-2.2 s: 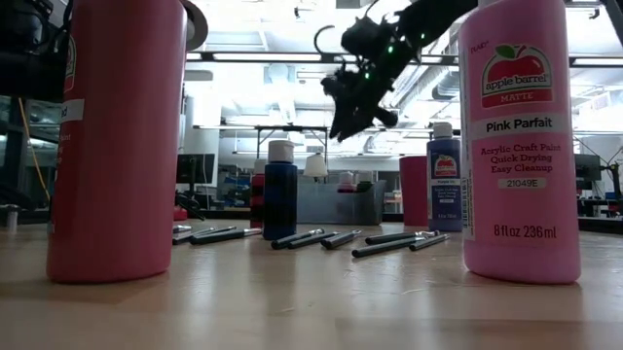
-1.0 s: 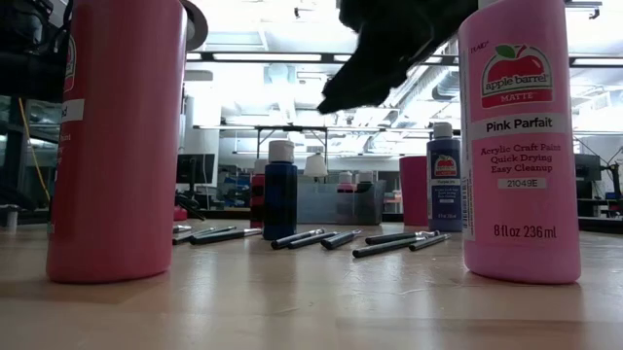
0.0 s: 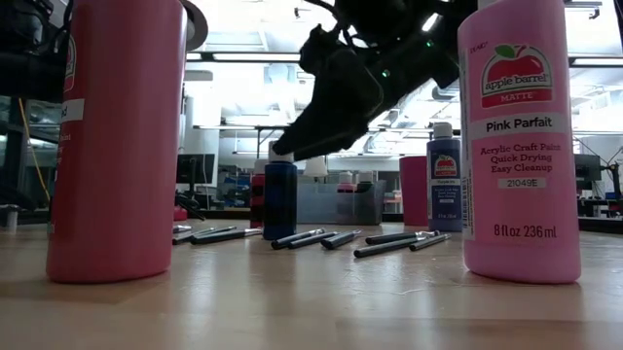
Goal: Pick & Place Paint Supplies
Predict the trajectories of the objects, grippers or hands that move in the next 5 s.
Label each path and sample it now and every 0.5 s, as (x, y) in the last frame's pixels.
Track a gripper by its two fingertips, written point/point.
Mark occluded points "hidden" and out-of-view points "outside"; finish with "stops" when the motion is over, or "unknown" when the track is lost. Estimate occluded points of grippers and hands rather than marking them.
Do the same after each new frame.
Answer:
dark blue paint bottle: (280, 191) (280, 191) (278, 173) (344, 123) (352, 153) (348, 184) (349, 193) stops
robot's right gripper: (272, 146)/(276, 156) (274, 148)/(276, 155) (274, 124)/(277, 129) (341, 97)/(348, 99) (343, 129)/(351, 130) (340, 162)/(348, 162) (342, 172)/(350, 172) (341, 174)/(352, 173) (338, 132)/(348, 136) (294, 112)/(297, 121) (267, 141)/(277, 147)

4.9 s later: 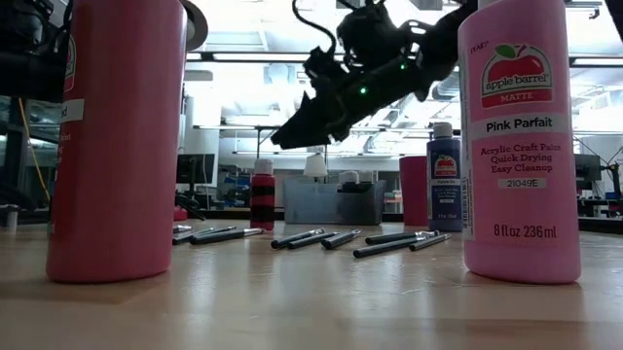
red paint bottle with black stripes: (263, 195) (263, 195) (263, 195) (263, 195) (289, 176) (316, 157) (339, 166) (352, 183) (355, 189) (356, 194) (355, 196)
robot's right gripper: (270, 138)/(279, 144) (252, 151)/(265, 157) (252, 160)/(262, 166) (251, 167)/(259, 172) (251, 164)/(255, 167) (306, 126)/(314, 129) (330, 148)/(339, 150) (343, 166)/(353, 167) (346, 171)/(356, 172) (345, 171)/(357, 172) (343, 163)/(355, 165)

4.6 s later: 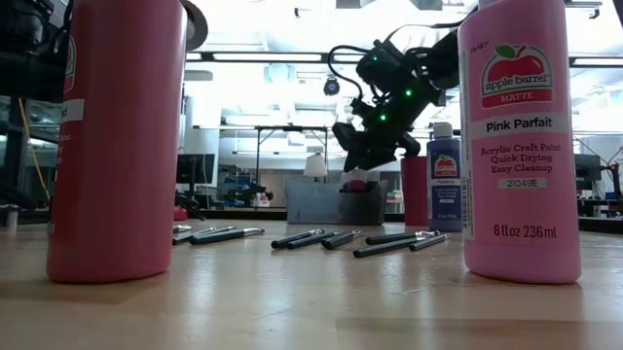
robot's left gripper: (167, 96)/(167, 95) (167, 96)/(167, 95) (167, 96)/(167, 95) (168, 95)/(167, 94) (168, 94)/(167, 93) (168, 91)/(166, 85) (147, 32)/(133, 22) (39, 63)/outside (47, 119)/(14, 101) (50, 161)/(17, 149) (66, 173)/(16, 157)
robot's right gripper: (345, 172)/(357, 172) (343, 159)/(355, 161) (351, 128)/(358, 133) (387, 81)/(388, 88) (406, 59)/(402, 68) (403, 48)/(402, 60) (401, 49)/(403, 63) (403, 45)/(403, 60) (411, 55)/(409, 69) stops

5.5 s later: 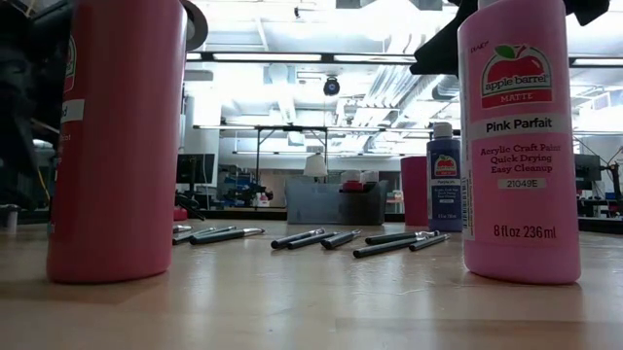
teal paint bottle: hidden hidden hidden hidden hidden (206, 60) (239, 48) (242, 46) (244, 39) (256, 47) (273, 66)
robot's left gripper: (81, 177)/(30, 160) (93, 182)/(38, 169) (108, 199)/(58, 196) (101, 192)/(82, 188) (167, 108)/(157, 102) (226, 63)/(219, 56) (253, 61)/(248, 54) (254, 59)/(249, 52) (259, 55)/(255, 47) (264, 52)/(261, 44) (265, 60)/(261, 51)
robot's right gripper: (413, 58)/(410, 71) (413, 58)/(410, 71) (413, 58)/(410, 71) (413, 58)/(410, 71) (389, 27)/(387, 45) outside/(313, 14) outside/(248, 15) outside/(239, 15) outside/(235, 11) outside/(234, 10) (242, 17)/(248, 26)

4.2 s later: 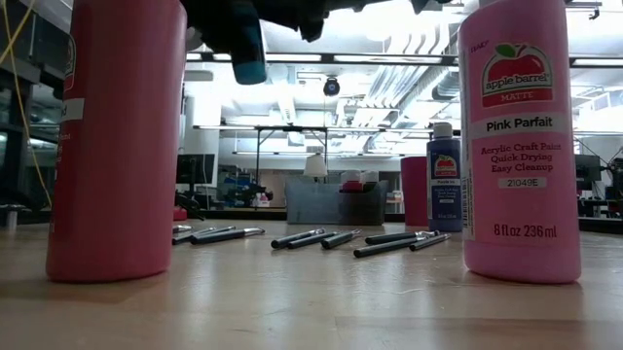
teal paint bottle: (245, 36) (263, 55) (280, 74) (295, 95) (308, 119) (321, 143) (329, 162) (328, 173) (329, 176) stops
robot's left gripper: (264, 51)/(260, 43) (264, 53)/(260, 45) (250, 58)/(247, 51) (213, 48)/(211, 48) (210, 49)/(205, 54) (208, 50)/(203, 56) stops
robot's right gripper: outside/(234, 9) (231, 1)/(235, 11) (255, 40)/(262, 47) (290, 76)/(300, 80) (314, 113)/(324, 116) (314, 140)/(324, 142) (320, 147)/(330, 149) (322, 155)/(332, 156) (323, 157)/(334, 158) stops

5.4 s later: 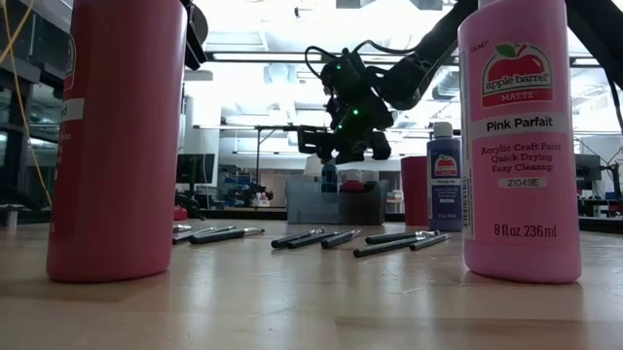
teal paint bottle: (329, 180) (328, 180) (329, 180) (331, 181) (331, 186) (319, 208) (315, 214) stops
robot's left gripper: (205, 52)/(199, 58) (205, 52)/(199, 58) (205, 52)/(199, 58) (204, 53)/(198, 59) (204, 53)/(198, 59) (204, 53)/(198, 59) (204, 54)/(197, 60) (206, 53)/(198, 58) (209, 49)/(209, 51) stops
robot's right gripper: (323, 161)/(334, 162) (321, 161)/(332, 163) (320, 162)/(331, 164) (326, 162)/(337, 162) (324, 162)/(337, 163) (318, 162)/(337, 163) (305, 151)/(318, 151) (314, 139)/(318, 140) (320, 130)/(318, 129) (313, 162)/(308, 160) (311, 183)/(304, 177)

